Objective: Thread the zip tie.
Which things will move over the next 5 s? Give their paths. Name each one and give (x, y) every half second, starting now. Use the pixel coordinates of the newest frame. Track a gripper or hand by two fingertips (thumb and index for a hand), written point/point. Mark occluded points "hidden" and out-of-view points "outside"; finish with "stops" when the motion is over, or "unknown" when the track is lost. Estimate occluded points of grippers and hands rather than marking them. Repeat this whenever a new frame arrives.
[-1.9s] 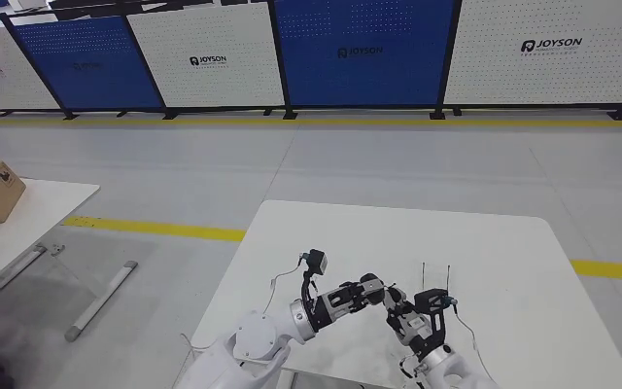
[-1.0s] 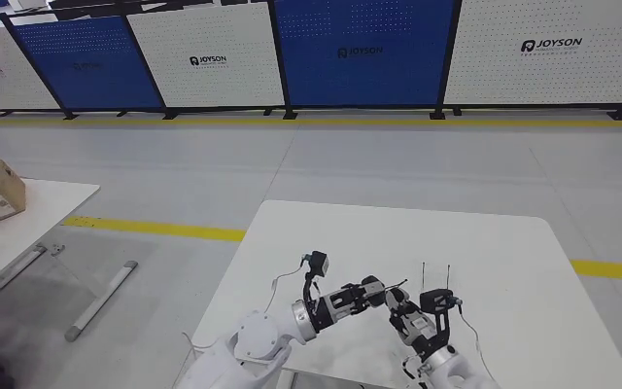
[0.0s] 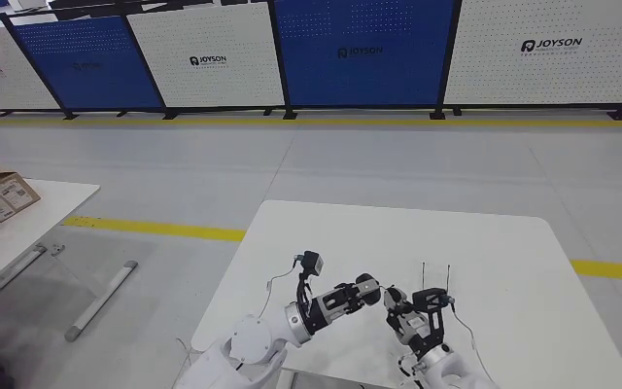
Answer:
black zip tie: (376, 289) (390, 285) (391, 285) (392, 284) (393, 284) (394, 283) (394, 282) (394, 282) stops

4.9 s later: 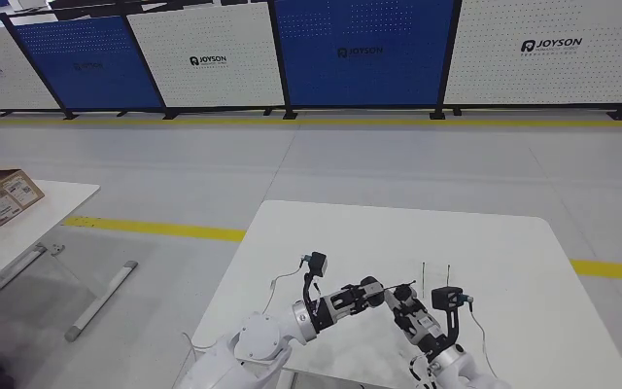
robot's left gripper: (383, 284)/(383, 284) (382, 282)/(382, 282) (382, 281)/(382, 281) (381, 280)/(381, 280) (381, 280)/(381, 280) (382, 283)/(382, 282) (375, 284)/(377, 267) (366, 285)/(365, 261) (381, 302)/(375, 277) (377, 286)/(366, 255) (384, 306)/(371, 280)
robot's right gripper: (381, 291)/(396, 288) (388, 289)/(389, 289) (389, 290)/(389, 290) (388, 291)/(389, 291) (389, 290)/(390, 290) (391, 290)/(392, 290) (398, 285)/(398, 285) (400, 283)/(401, 283) (399, 281)/(399, 281) (388, 282)/(388, 282) (390, 280)/(390, 280)

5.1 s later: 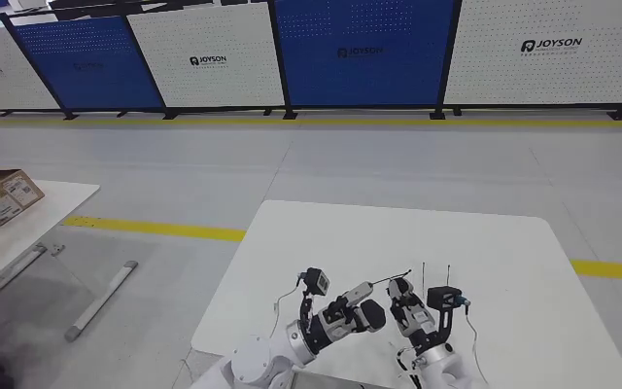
black zip tie: (390, 278) (385, 280) (381, 280) (383, 279) (387, 276) (386, 278) (382, 274) (373, 273) (382, 269) (369, 256) (352, 251)
robot's left gripper: (382, 310)/(368, 284) (375, 300)/(356, 266) (378, 291)/(363, 256) (379, 287)/(365, 256) (382, 274)/(381, 270) (381, 276)/(381, 276) (380, 269)/(380, 269) (378, 266)/(378, 266) (376, 265)/(376, 264) (364, 255)/(364, 255) (347, 251)/(347, 250)
robot's right gripper: (390, 279)/(390, 279) (385, 282)/(385, 282) (382, 284)/(382, 284) (382, 284)/(382, 284) (382, 284)/(382, 284) (382, 284)/(382, 284) (382, 284)/(382, 284) (378, 287)/(378, 287) (380, 285)/(384, 284) (398, 287)/(432, 287) (472, 284)/(494, 294)

